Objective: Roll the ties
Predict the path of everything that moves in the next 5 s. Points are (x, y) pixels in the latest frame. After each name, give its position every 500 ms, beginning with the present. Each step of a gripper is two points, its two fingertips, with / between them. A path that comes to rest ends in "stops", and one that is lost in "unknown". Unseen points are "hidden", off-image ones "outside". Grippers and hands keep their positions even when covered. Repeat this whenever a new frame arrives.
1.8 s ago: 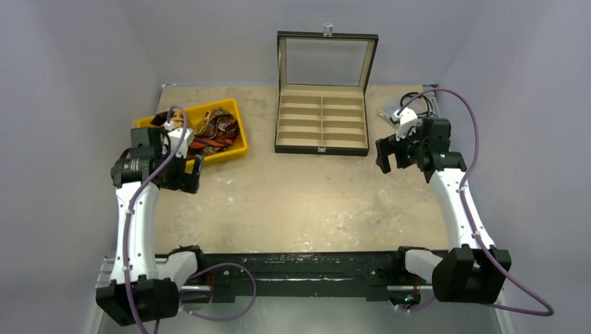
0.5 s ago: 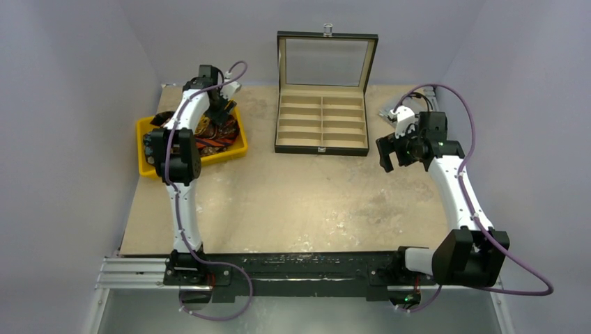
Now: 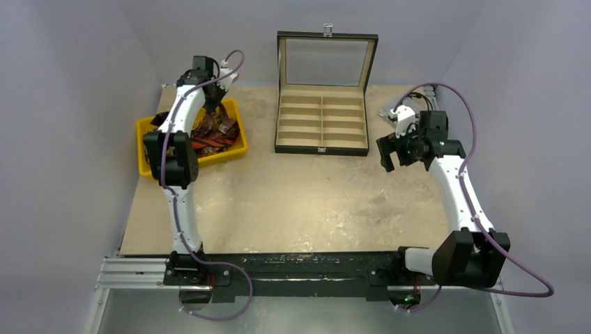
multicolored patterned tie: (216, 124) (202, 74) (215, 94) (256, 142) (294, 143) (276, 194) (275, 196) (275, 196) (316, 185) (366, 173) (334, 189)
robot's left gripper: (213, 108)/(213, 108) (187, 43)/(187, 43) (195, 42)/(195, 42) (247, 92)/(247, 92) (295, 97)/(295, 97) (211, 169)/(223, 195) (325, 185)/(319, 211) (358, 205)/(353, 225) (355, 197)/(355, 197) (369, 73)/(369, 73) (228, 188)/(239, 207)
robot's right gripper: (382, 162)/(405, 151) (379, 159)/(402, 147) (377, 152)/(400, 138) (376, 153)/(398, 139) (381, 156)/(404, 147) (389, 160)/(412, 152) (427, 150)/(449, 152) (448, 161)/(471, 166) (452, 163)/(474, 166) (440, 168)/(461, 169) (412, 179)/(430, 171)

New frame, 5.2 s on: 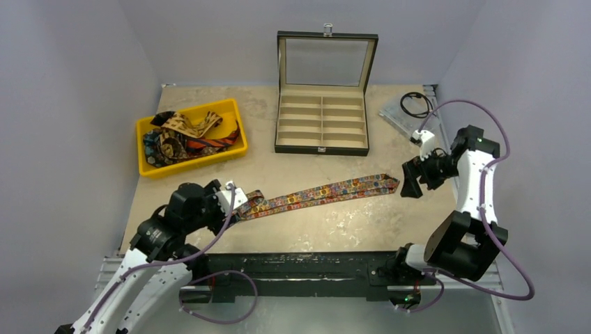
multicolored patterned tie: (314, 197) (314, 197) (314, 197) (327, 196) (350, 205) (363, 210) (369, 205) (375, 200) (378, 203) stops
robot's left gripper: (222, 198)/(234, 216) (245, 183)/(251, 199) (261, 185)/(264, 199) (244, 195)/(244, 195) (247, 191)/(249, 197) (270, 184)/(272, 204) (266, 208)/(265, 216) (267, 191)/(267, 191) (275, 197)/(277, 210) (273, 195)/(277, 218) (285, 206)/(286, 217)
robot's right gripper: (401, 193)/(417, 182) (390, 181)/(403, 175) (383, 185)/(392, 181) (391, 184)/(391, 184) (453, 205)/(453, 205) (458, 205)/(458, 205) (457, 206)/(457, 206) (460, 197)/(460, 197) (470, 204)/(480, 199) (431, 193)/(444, 184) (401, 211)/(405, 208)

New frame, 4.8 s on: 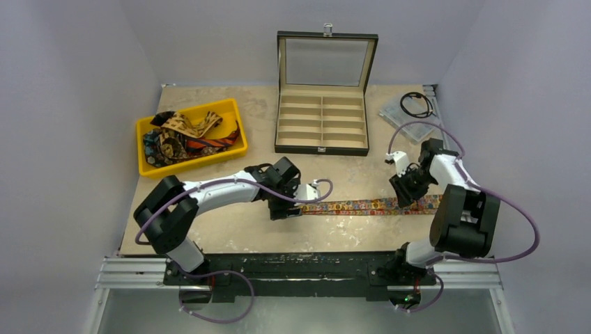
multicolored patterned tie: (380, 207) (382, 205) (382, 204) (387, 204) (388, 204) (388, 204) (389, 204) (391, 204) stops
robot's left gripper: (284, 201)/(285, 217) (292, 206)/(292, 214) (288, 157)/(299, 186) (281, 204)/(296, 216) (287, 205)/(295, 205) (291, 208)/(297, 207) (296, 208)/(296, 208) (318, 198)/(318, 198) (322, 202)/(322, 202) (326, 207)/(328, 207) (328, 205)/(328, 205)
robot's right gripper: (400, 206)/(405, 202) (417, 207)/(421, 204) (412, 164)/(435, 148) (354, 180)/(362, 175) (325, 197)/(325, 197) (322, 202)/(322, 202) (322, 209)/(322, 209) (318, 208)/(318, 208) (333, 195)/(339, 195) (332, 202)/(337, 203) (332, 201)/(336, 202)

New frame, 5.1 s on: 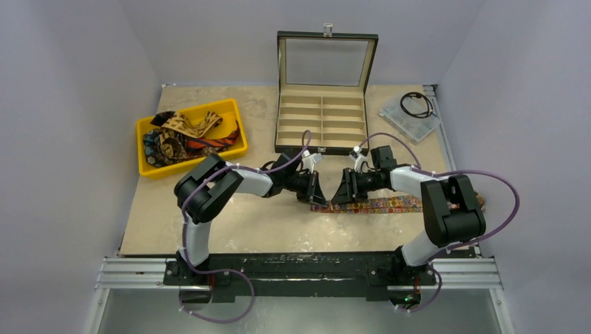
robot's left gripper: (328, 206)/(328, 206) (323, 203)/(324, 203) (315, 194)/(320, 210) (307, 197)/(311, 217) (314, 200)/(316, 211) (315, 203)/(317, 211) (306, 202)/(309, 218) (309, 199)/(313, 216) (305, 194)/(310, 216) (312, 197)/(314, 208) (307, 203)/(309, 211)
robot's right gripper: (331, 203)/(336, 204) (334, 208)/(334, 208) (333, 207)/(333, 207) (327, 206)/(327, 206) (324, 206)/(327, 206) (323, 203)/(326, 203) stops

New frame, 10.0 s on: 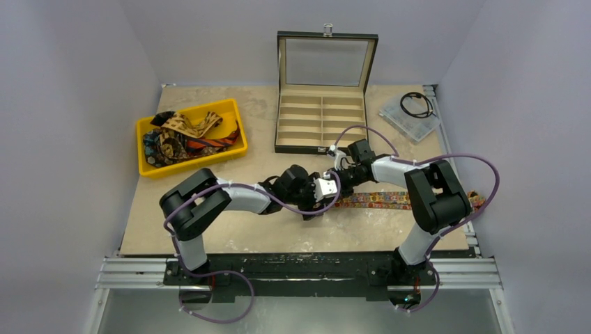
robot's left gripper: (318, 194)/(323, 213) (319, 203)/(320, 209) (316, 200)/(319, 212) (307, 200)/(310, 214) (313, 203)/(315, 210) (321, 201)/(323, 209) (315, 203)/(317, 208) (314, 203)/(316, 208) (315, 203)/(316, 208) (315, 203)/(316, 207) (307, 197)/(312, 211)

